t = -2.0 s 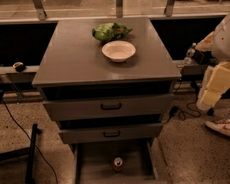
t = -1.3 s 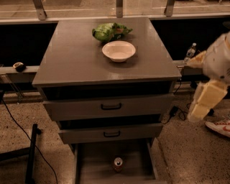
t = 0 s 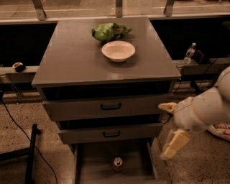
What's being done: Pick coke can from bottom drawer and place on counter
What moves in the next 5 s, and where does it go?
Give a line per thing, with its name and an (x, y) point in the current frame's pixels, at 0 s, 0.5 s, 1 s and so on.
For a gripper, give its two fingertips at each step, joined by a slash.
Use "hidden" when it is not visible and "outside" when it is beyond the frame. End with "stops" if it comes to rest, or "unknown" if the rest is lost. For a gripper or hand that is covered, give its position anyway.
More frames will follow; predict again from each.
red coke can: (118, 165) (118, 165) (118, 165) (118, 165) (118, 165) (118, 165) (118, 165) (118, 165) (118, 165) (118, 165) (122, 161)
robot gripper: (159, 106)/(163, 157) (139, 119)/(140, 165) (131, 123)/(128, 166) (129, 123)/(121, 164) (128, 126)/(118, 164) (129, 130)/(118, 164) (132, 133)/(120, 165) (132, 140)/(120, 169) (127, 146)/(117, 172) (122, 152)/(113, 175) (124, 151)/(116, 169)

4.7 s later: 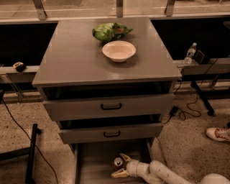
red coke can: (118, 165) (124, 159) (129, 153) (133, 149) (134, 150) (137, 146) (146, 134) (154, 125) (154, 118) (155, 103) (155, 74)
robot gripper: (121, 154)/(112, 175) (125, 149)/(118, 166) (130, 143)/(123, 157) (133, 140)/(127, 152) (133, 140)/(128, 154) (133, 135)/(129, 150) (140, 123)/(138, 140) (147, 113)/(145, 132) (147, 105)/(147, 124) (147, 89)/(150, 107) (148, 59)/(152, 72)

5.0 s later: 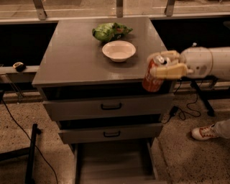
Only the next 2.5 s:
red coke can: (155, 74) (151, 66) (146, 59) (141, 56) (139, 60) (142, 60)
robot gripper: (148, 59)/(152, 72) (145, 52)/(146, 64) (142, 45)/(140, 55) (138, 43)/(134, 52) (135, 46)/(131, 56) (150, 45)/(142, 63)

